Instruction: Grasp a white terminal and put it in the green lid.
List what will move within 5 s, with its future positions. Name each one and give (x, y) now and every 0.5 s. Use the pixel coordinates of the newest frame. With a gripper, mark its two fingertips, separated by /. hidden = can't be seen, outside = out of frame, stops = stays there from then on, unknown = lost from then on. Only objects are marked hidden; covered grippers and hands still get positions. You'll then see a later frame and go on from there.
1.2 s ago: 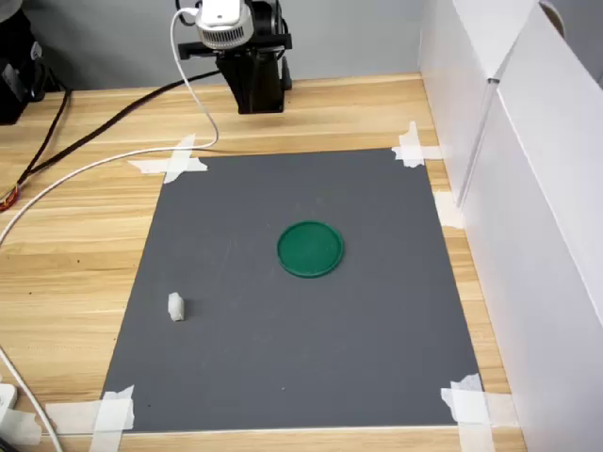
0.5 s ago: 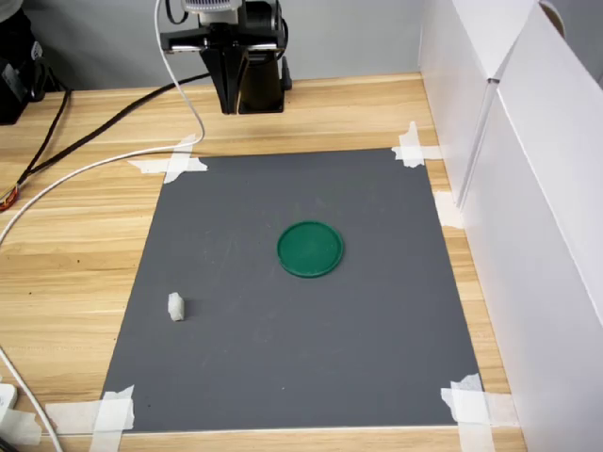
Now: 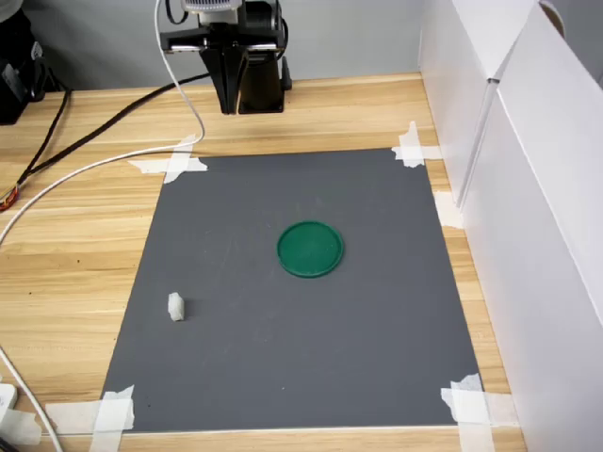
gripper: (233, 117)/(233, 117) (232, 117)/(232, 117) (219, 118)/(219, 118) (201, 143)/(201, 143) (201, 180)/(201, 180) (199, 206)/(199, 206) (174, 231)/(163, 233) (196, 242)/(133, 257) (195, 267)/(134, 287) (200, 294)/(144, 316) (202, 301)/(169, 315)

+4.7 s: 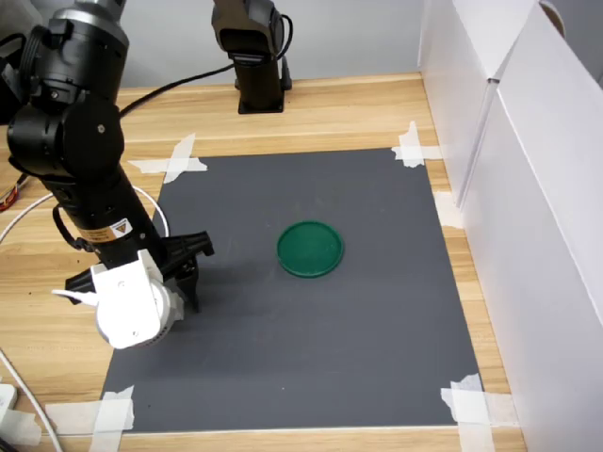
white terminal: (176, 307) (171, 291) (167, 276) (241, 217) (300, 192) (307, 217) (308, 239) (305, 244) stops
gripper: (201, 301)/(148, 322) (194, 304)/(178, 311) (179, 277)/(169, 281) (249, 214)/(240, 221) (301, 190)/(295, 196) (311, 217)/(306, 223) (315, 232)/(306, 242) (322, 217)/(299, 243) (326, 125)/(325, 126) (264, 62)/(263, 62) (244, 92)/(244, 92)

